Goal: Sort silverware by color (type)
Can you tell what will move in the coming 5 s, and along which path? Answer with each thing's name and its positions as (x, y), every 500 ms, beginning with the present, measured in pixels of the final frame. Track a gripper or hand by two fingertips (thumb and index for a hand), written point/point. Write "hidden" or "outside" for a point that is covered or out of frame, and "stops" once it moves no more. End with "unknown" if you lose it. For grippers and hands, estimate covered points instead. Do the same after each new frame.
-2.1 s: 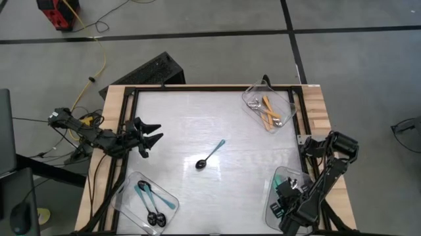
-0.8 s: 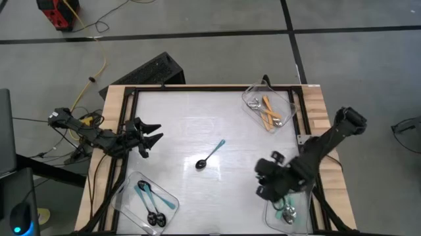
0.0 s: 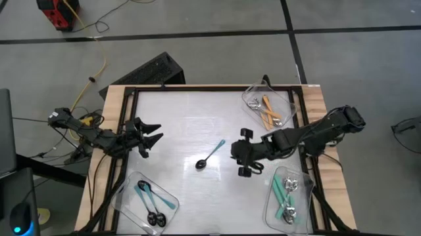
robot's right gripper: (231, 158)/(232, 151) (221, 153)/(220, 146) (212, 156)/(210, 147) (207, 161)/(204, 151) (208, 163)/(203, 153) (210, 160)/(206, 151) (209, 161)/(204, 153) (209, 162)/(205, 153) (210, 159)/(207, 153) stops

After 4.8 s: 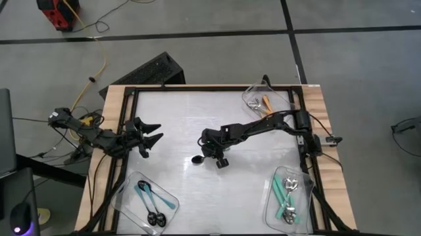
black spoon with blue handle: (210, 155) (209, 155) (208, 154) (204, 154) (200, 155) (195, 156) (188, 160) (180, 164) (170, 175) (166, 183) (165, 186)
robot's right gripper: (210, 157)/(209, 155) (208, 156)/(207, 155) (207, 156)/(206, 154) (201, 154)/(201, 153) (198, 155)/(197, 154) (195, 157)/(195, 156) (194, 161)/(193, 160) (181, 166)/(181, 164) (167, 174)/(167, 172) (161, 184)/(160, 182) (160, 187)/(160, 185)

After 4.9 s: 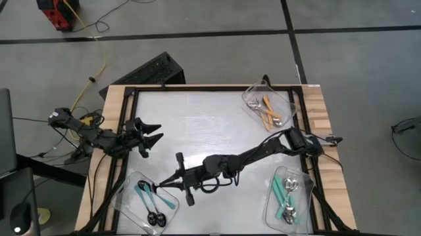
black spoon with blue handle: (166, 185) (162, 190) (158, 195) (155, 200) (156, 202) (154, 201) (152, 196) stops
robot's right gripper: (160, 186)/(160, 184) (155, 194)/(154, 193) (152, 197)/(152, 195) (148, 203)/(147, 201) (150, 208)/(149, 206) (148, 204)/(148, 203) (148, 197)/(147, 195) (149, 193)/(149, 191) (149, 193)/(149, 191) (150, 193)/(150, 191) (151, 196)/(150, 192)

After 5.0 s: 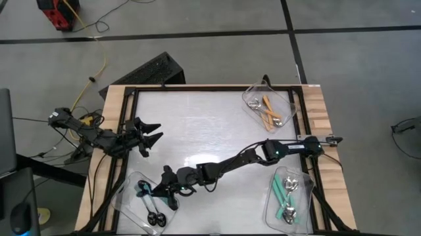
robot's left gripper: (161, 126)/(163, 133) (161, 126)/(163, 133) (161, 126)/(163, 133) (161, 126)/(163, 133) (161, 126)/(163, 133) (161, 126)/(163, 133) (161, 125)/(163, 133) (161, 125)/(163, 133) (160, 123)/(162, 130) (155, 117)/(159, 123) (153, 118)/(157, 123)
robot's right gripper: (151, 196)/(150, 192) (151, 196)/(151, 192) (149, 199)/(148, 195) (153, 190)/(151, 186) (178, 171)/(176, 166) (243, 137)/(239, 132) (294, 129)/(290, 123) (284, 133)/(282, 128) (276, 129)/(276, 125) (269, 131)/(269, 127) (268, 133)/(268, 129)

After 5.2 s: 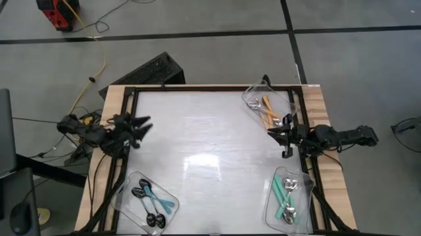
human hand: outside outside outside outside outside outside outside outside outside (1, 230)/(11, 223) (5, 218)/(14, 211)
robot's left gripper: (150, 117)/(153, 123) (156, 143)/(153, 154) (161, 150)/(158, 160) stops

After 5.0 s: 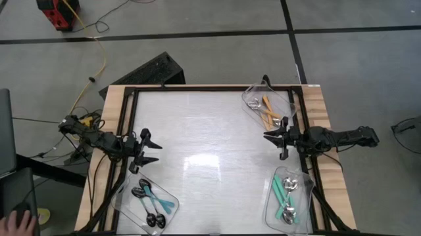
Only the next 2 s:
human hand: (5, 218)/(14, 211) (11, 212)/(26, 206) stops

